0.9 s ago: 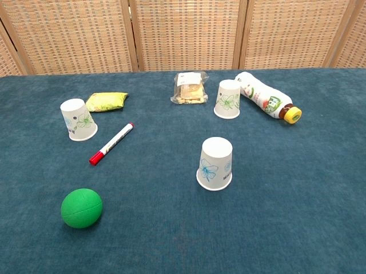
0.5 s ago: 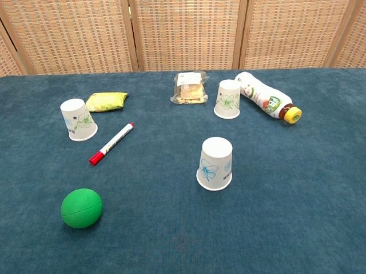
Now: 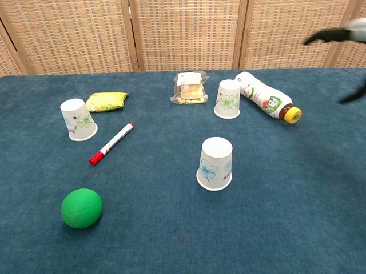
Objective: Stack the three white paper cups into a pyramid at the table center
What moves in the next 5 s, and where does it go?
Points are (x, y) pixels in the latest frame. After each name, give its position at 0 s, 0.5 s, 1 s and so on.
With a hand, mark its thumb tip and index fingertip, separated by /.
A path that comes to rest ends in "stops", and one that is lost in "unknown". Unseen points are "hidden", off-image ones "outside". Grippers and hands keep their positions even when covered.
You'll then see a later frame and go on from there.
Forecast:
white paper cup with green flower: (228, 99) (228, 99) (228, 99) (227, 100) (200, 106) (165, 125) (156, 145) (161, 162) (167, 165) stops
right robot hand: (339, 102)/(304, 44) (265, 97)/(244, 60) (237, 101)/(224, 76) (227, 102)/(220, 81) (197, 109)/(187, 85) (163, 130)/(146, 104) (154, 150)/(135, 124) (161, 165)/(138, 139) (173, 141)/(138, 107) (276, 75)/(234, 23) outside

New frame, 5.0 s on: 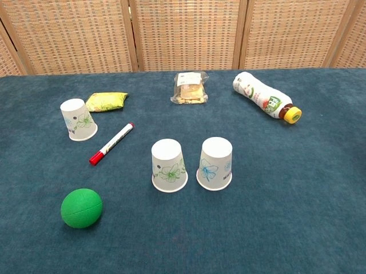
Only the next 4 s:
white paper cup with green flower: (79, 120) (79, 120) (79, 120) (79, 120) (81, 110) (126, 98) (175, 108) (188, 122) (194, 129)
left robot hand: outside (36, 108)/(66, 62) (50, 120)/(73, 88) (66, 124)/(81, 99) (73, 115)/(85, 92) (116, 103)/(134, 76) (163, 113)/(185, 84) (177, 126)/(198, 99) (180, 133)/(209, 101)

